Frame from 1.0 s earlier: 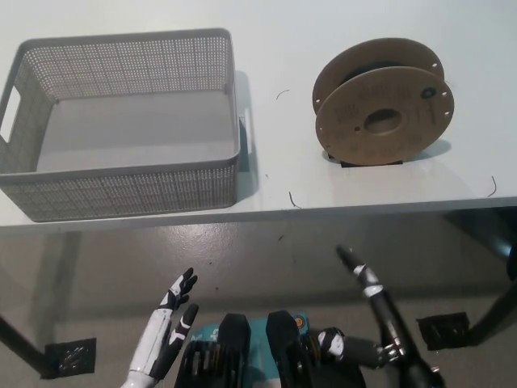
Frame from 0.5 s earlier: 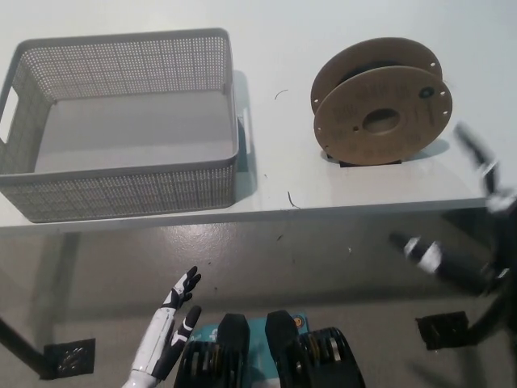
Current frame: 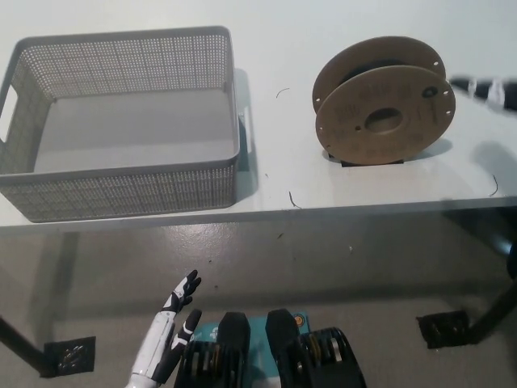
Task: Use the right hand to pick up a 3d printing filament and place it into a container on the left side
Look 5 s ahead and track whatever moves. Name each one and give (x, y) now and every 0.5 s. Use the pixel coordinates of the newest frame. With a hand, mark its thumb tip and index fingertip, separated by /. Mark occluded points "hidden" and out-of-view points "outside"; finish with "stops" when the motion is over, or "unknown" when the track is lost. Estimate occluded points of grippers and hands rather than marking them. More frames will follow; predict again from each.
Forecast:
brown cardboard filament spool: (384, 101) (384, 101) (384, 101) (384, 101) (388, 102) (395, 101) (406, 99) (396, 95) (403, 95) (391, 113) (378, 60)
right robot hand: (450, 82)/(515, 4) (437, 19)/(481, 0) (408, 56)/(404, 0) (374, 67)/(382, 12) (371, 91)/(366, 38) (385, 102)/(368, 50) (405, 100)/(384, 53) (381, 87)/(387, 36) (405, 70)/(425, 40) (414, 85)/(420, 100) (418, 41)/(384, 68)

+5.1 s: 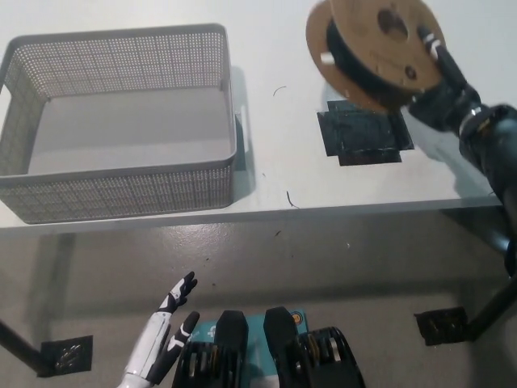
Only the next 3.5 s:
brown cardboard filament spool: (376, 45) (327, 1) (215, 21) (144, 82) (109, 97) (101, 86) (108, 86) (120, 89)
left robot hand: (195, 313)/(193, 272) (200, 315)/(196, 274) (204, 318)/(200, 276) (207, 321)/(204, 279) (209, 323)/(207, 280) (209, 323)/(208, 281) (208, 323)/(207, 283) (208, 325)/(206, 286)
right robot hand: (419, 29)/(376, 57) (357, 0)/(328, 0) (217, 10)/(221, 3) (128, 39)/(158, 13) (81, 3)/(125, 0) outside (296, 28)/(326, 14) (300, 170)/(322, 84)

